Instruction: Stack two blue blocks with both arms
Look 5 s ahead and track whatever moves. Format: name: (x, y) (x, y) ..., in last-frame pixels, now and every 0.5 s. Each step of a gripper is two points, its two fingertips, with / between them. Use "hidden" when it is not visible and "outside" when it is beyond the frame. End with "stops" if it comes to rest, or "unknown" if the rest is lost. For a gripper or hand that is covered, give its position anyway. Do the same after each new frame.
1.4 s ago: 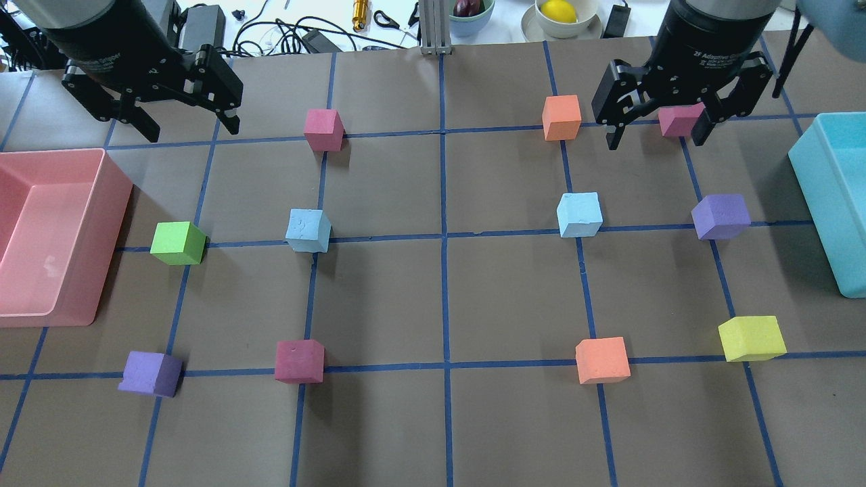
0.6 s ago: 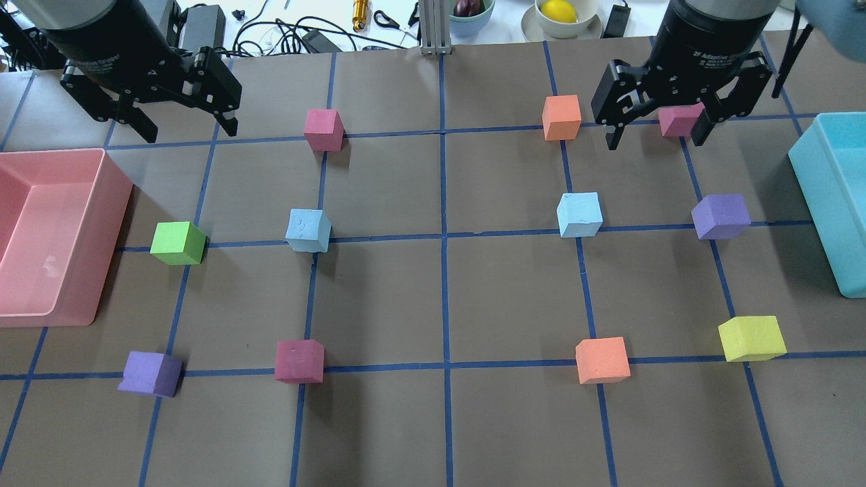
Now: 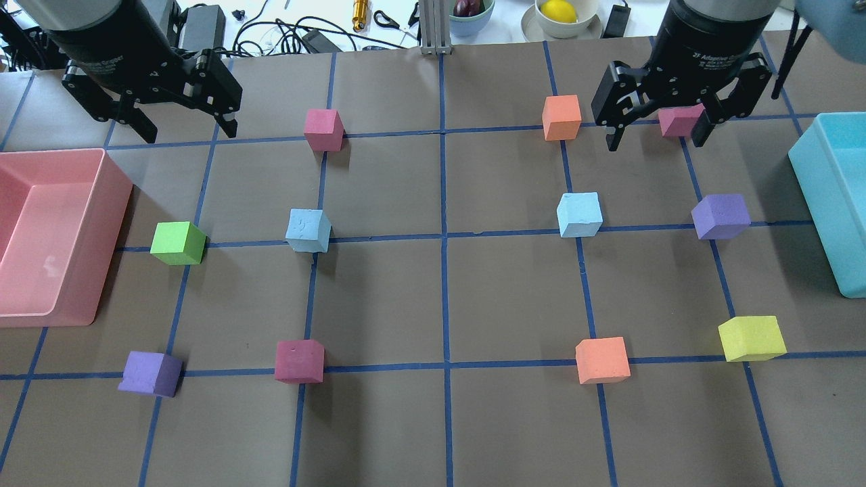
light blue block: (579, 214) (579, 214) (579, 214) (579, 214) (579, 214) (579, 214) (579, 214) (580, 214) (580, 214) (556, 194) (516, 161)
robot's right gripper: (613, 145)/(691, 141) (614, 151)/(691, 146) (597, 164)/(664, 161) (575, 174)/(631, 171) (569, 193)/(621, 192) (564, 205)/(615, 204) (562, 211)/(611, 210) (560, 213)/(608, 213) (561, 213)/(603, 213) (567, 199)/(595, 199) (522, 142)/(550, 143)

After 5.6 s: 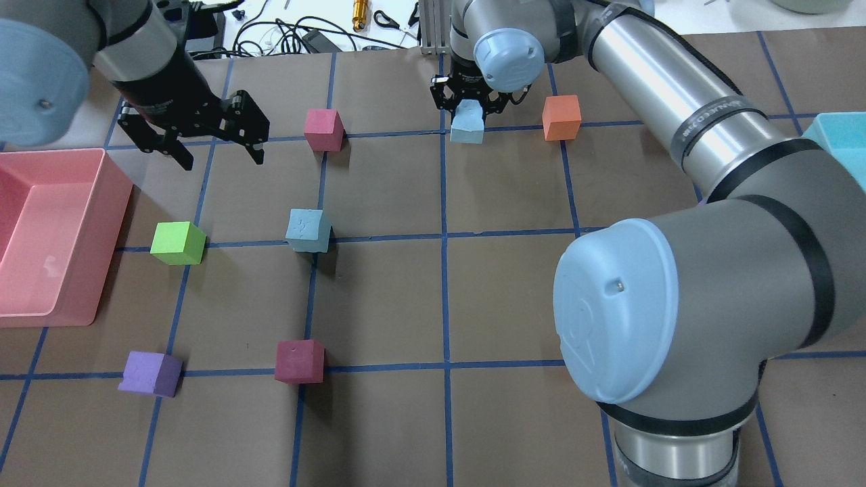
light blue block: (467, 122) (456, 130) (447, 138) stops
light blue block: (309, 230) (309, 230) (309, 230) (309, 230) (309, 230) (310, 227) (316, 203) (337, 146) (381, 110) (415, 110) (433, 114)
robot's left gripper: (197, 167)/(261, 161) (239, 192)/(292, 188) (264, 205)/(312, 202) (287, 215)/(333, 214) (289, 230)/(334, 230) (291, 230)/(333, 229) (301, 207)/(327, 206) (323, 143)/(349, 139) (373, 99)/(399, 96) (406, 107)/(432, 104) (422, 116)/(447, 113)
robot's right gripper: (456, 120)/(482, 122) (442, 132)/(466, 134) (437, 136)/(462, 138) (436, 136)/(460, 138) (433, 134)/(463, 136) (429, 119)/(473, 122) (472, 94)/(523, 97) (546, 104)/(607, 102) (576, 162)/(643, 160) (587, 185)/(655, 179) (578, 161)/(648, 156)

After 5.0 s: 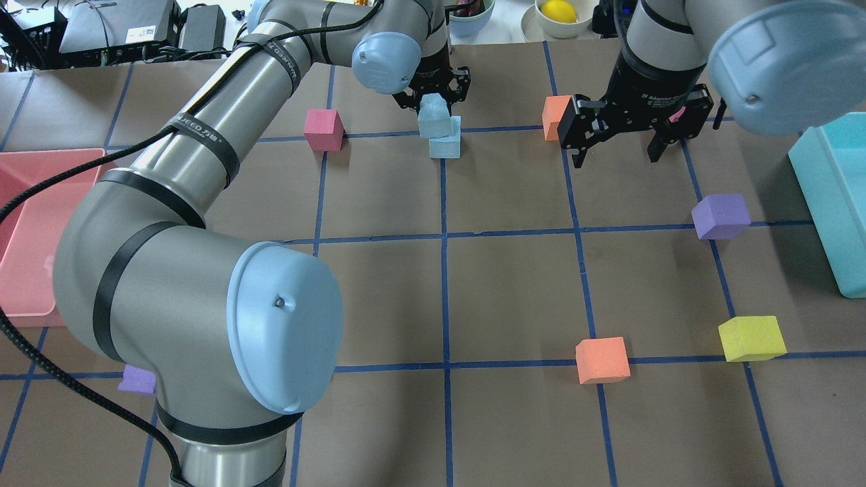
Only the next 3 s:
robot's left gripper: (422, 117)/(448, 113) (429, 120)/(454, 117) (426, 118)/(467, 113) (385, 86)/(434, 84) (236, 76)/(299, 74) (167, 122)/(244, 119) (174, 142)/(247, 139)
robot's right gripper: (578, 160)/(647, 156) (589, 158)/(659, 155) (609, 165)/(680, 162) (619, 164)/(690, 165) (621, 168)/(695, 170) stops

